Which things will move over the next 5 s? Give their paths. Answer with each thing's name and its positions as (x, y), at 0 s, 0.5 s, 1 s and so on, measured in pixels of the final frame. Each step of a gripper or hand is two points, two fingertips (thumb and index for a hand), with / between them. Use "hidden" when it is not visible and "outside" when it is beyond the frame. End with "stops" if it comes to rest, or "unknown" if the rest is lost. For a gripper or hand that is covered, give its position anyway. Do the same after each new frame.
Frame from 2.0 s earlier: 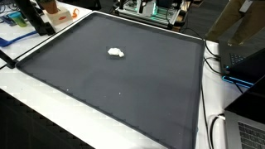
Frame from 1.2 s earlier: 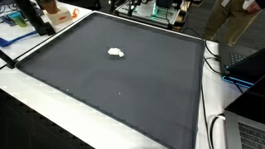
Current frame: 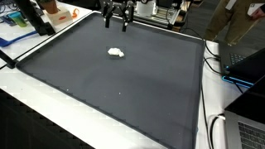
gripper: (108, 28)/(124, 32) (95, 22)/(107, 27) (91, 24)/(102, 29) (102, 32)/(115, 37) (106, 32)/(116, 40) (112, 31)/(124, 39) (122, 37)/(137, 44) (123, 39)/(138, 46) (124, 40)/(138, 47) (121, 39)/(134, 46) (118, 38)/(130, 46)

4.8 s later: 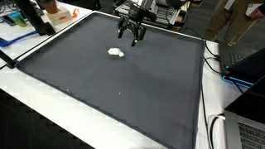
gripper: (120, 39)/(133, 46) (116, 38)/(127, 46) (114, 39)/(127, 46) (114, 38)/(127, 45) (114, 38)/(126, 46) (115, 35)/(128, 41) (115, 36)/(128, 42) (118, 37)/(130, 43) (125, 35)/(137, 40) (119, 10)/(133, 19) (114, 5)/(129, 14)

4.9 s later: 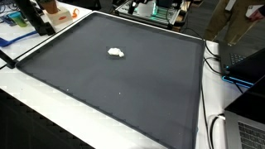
gripper: (113, 4)/(129, 13) (114, 14)/(129, 23) (105, 20)/(119, 28) (104, 16)/(124, 24) (90, 6)/(106, 16) (103, 16)/(116, 25) (104, 23)/(116, 31) (104, 28)/(114, 37) (103, 35)/(110, 43) (104, 39)/(109, 48) (110, 41)/(113, 50)

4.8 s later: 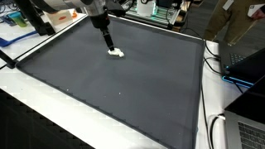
white plastic scraper with markers: (254, 11) (254, 11) (255, 11) (255, 11) (255, 11) (254, 11) (254, 10) (254, 10) (254, 12) (259, 14) (262, 11)
human hand: (251, 17)/(254, 20) (252, 17)/(254, 20) (252, 17)/(254, 20) (252, 17)/(254, 20) (252, 17)/(254, 20) (251, 17)/(254, 20) (251, 17)/(253, 20) (250, 17)/(253, 20) (249, 19)/(251, 23) (254, 21)/(256, 25) (257, 17)/(259, 21)
gripper: (108, 41)/(112, 50) (111, 41)/(115, 50) (113, 40)/(117, 49) (109, 39)/(112, 48) (102, 35)/(103, 44) (100, 35)/(100, 43) (97, 36)/(94, 45) (103, 33)/(104, 41) (116, 16)/(125, 23) (139, 6)/(154, 10) (137, 3)/(153, 9)

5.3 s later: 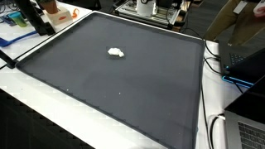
white plastic scraper with markers: (262, 6) hidden hidden hidden (164, 0) (165, 0) (166, 0) (167, 0) (165, 0) (147, 0) (116, 3)
human hand: (254, 10)/(257, 15) outside outside outside (169, 1)/(162, 7) (185, 7)/(181, 12) (202, 12)/(200, 17) (240, 8)/(242, 13) outside outside outside
gripper: outside/(158, 2) outside outside outside outside outside outside outside outside outside outside

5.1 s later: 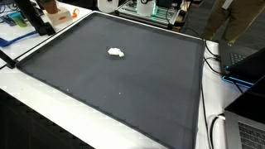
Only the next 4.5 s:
white plastic scraper with markers: (108, 4) (111, 16) (113, 29) (115, 32) (113, 35) (109, 39) (116, 38) stops
gripper: (108, 1)/(109, 1) (110, 10)/(111, 10) (114, 29)/(114, 29) (116, 33)/(116, 33) (114, 35)/(114, 35) (109, 39)/(110, 39) (117, 38)/(117, 38) (115, 37)/(116, 38) (117, 38)/(117, 39) (117, 39)/(117, 39)

